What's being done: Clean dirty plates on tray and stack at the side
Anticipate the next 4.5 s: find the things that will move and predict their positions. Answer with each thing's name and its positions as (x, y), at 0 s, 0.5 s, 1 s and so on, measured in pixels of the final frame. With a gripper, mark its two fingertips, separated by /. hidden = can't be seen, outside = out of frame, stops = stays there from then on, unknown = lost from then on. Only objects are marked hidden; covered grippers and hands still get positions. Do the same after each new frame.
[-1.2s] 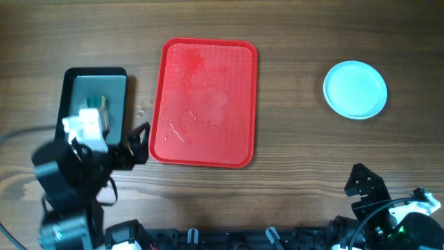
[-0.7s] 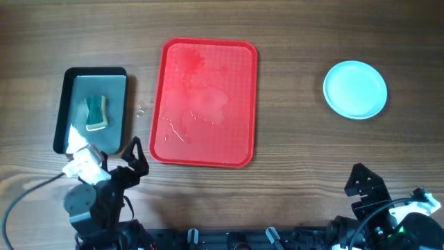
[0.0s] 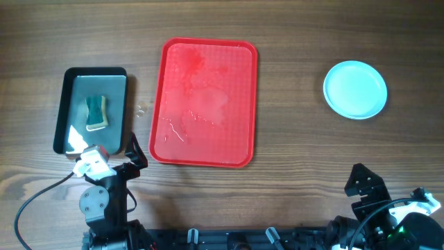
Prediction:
robot's left gripper: (98, 145)/(131, 134) (106, 141)/(140, 134) stops
robot's right gripper: (357, 165)/(372, 192) (357, 165)/(372, 192) (360, 165)/(375, 194) (328, 136)/(357, 145) (306, 137)/(341, 135) stops

